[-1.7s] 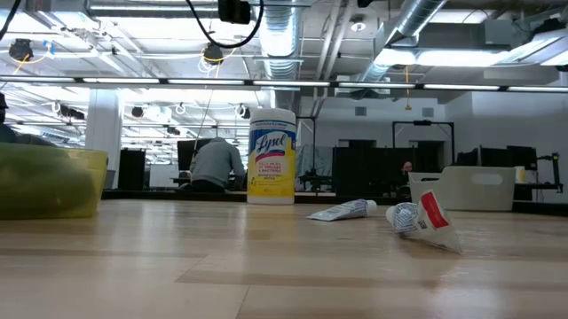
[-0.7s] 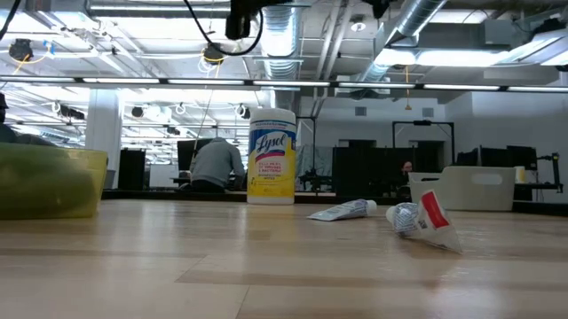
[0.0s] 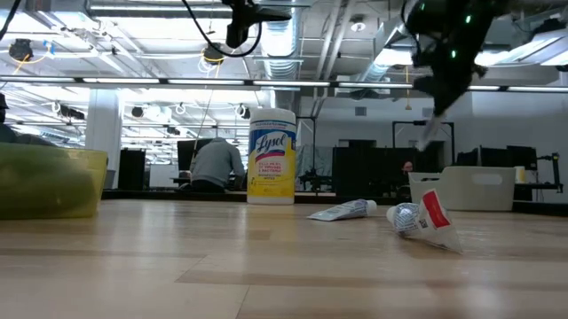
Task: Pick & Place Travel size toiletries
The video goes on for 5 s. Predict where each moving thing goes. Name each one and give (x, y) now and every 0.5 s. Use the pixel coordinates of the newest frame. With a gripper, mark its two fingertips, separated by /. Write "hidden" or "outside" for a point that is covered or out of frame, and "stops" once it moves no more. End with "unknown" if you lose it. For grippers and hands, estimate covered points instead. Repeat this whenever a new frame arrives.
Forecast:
slim white toiletry tube: (430, 130) (451, 165) (445, 164) hidden hidden hidden hidden hidden hidden hidden hidden
white tube with blue print: (344, 210) (344, 210) (344, 210) (344, 210) (344, 210) (344, 210) (344, 210) (346, 173) (347, 135) (364, 110) (403, 109)
robot's left gripper: (291, 16)/outside (291, 18)/outside (291, 17)/outside (291, 15)/outside (291, 7)/outside (291, 6)/outside (291, 6)/outside (291, 6)/outside outside outside outside
robot's right gripper: (438, 114)/(438, 114) (457, 151)/(457, 151) (435, 149)/(447, 147) (391, 114)/(384, 120) (385, 168)/(368, 168) (372, 210)/(356, 206) (366, 213)/(357, 211) (365, 213)/(361, 212) (350, 154)/(348, 154) (382, 113)/(382, 114) (420, 116)/(423, 115)

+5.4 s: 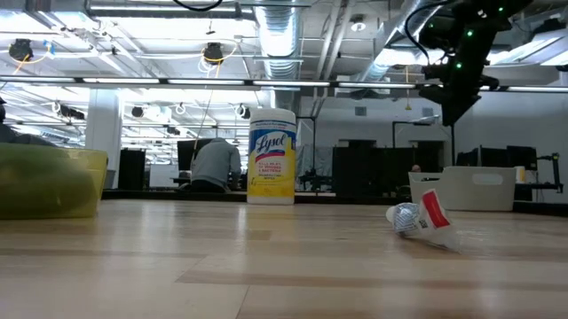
white tube with blue print: (429, 121) (437, 144) (441, 144) (446, 161) hidden hidden hidden hidden hidden hidden hidden
red and white toothpaste tube: (422, 221) (422, 221) (422, 221) (422, 221) (422, 221) (422, 221) (422, 221) (422, 221) (422, 221) (422, 221) (441, 219)
robot's right gripper: (447, 124)/(450, 123) (445, 143)/(449, 143) (451, 147)/(455, 147) (460, 162)/(464, 161) (459, 171)/(473, 165) (406, 132)/(426, 135) (373, 92)/(382, 112) (388, 139)/(415, 154) (396, 166)/(433, 178) (368, 200)/(413, 216) (386, 223)/(420, 224)

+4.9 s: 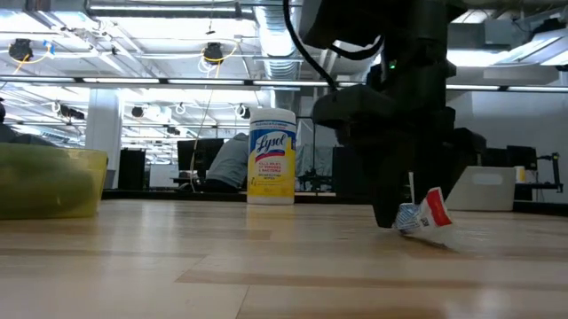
red and white toothpaste tube: (427, 219) (495, 220) (509, 222) (511, 223) (513, 223) (515, 223) (506, 220) (412, 163) (402, 122) (419, 151) (432, 175)
robot's right gripper: (383, 223)/(421, 225) (404, 222)/(419, 222) (404, 214)/(407, 214) (388, 186)/(414, 191) (408, 209)/(428, 212) (436, 225)/(447, 225) (428, 222)/(431, 222) (374, 164)/(376, 165) (381, 117)/(383, 117) (420, 149)/(423, 148) (423, 164)/(431, 162)

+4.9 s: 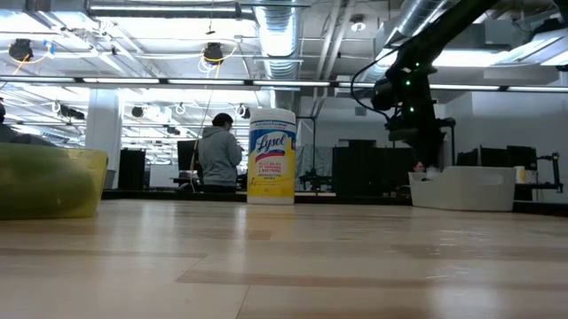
robot's left gripper: outside outside outside outside (150, 29)/(150, 29) (156, 57)/(156, 56) stops
robot's right gripper: (427, 165)/(433, 163) (398, 108)/(409, 111) (432, 7)/(433, 8) (448, 7)/(448, 7) (440, 53)/(440, 53) (437, 75)/(437, 75) (437, 88)/(437, 88) stops

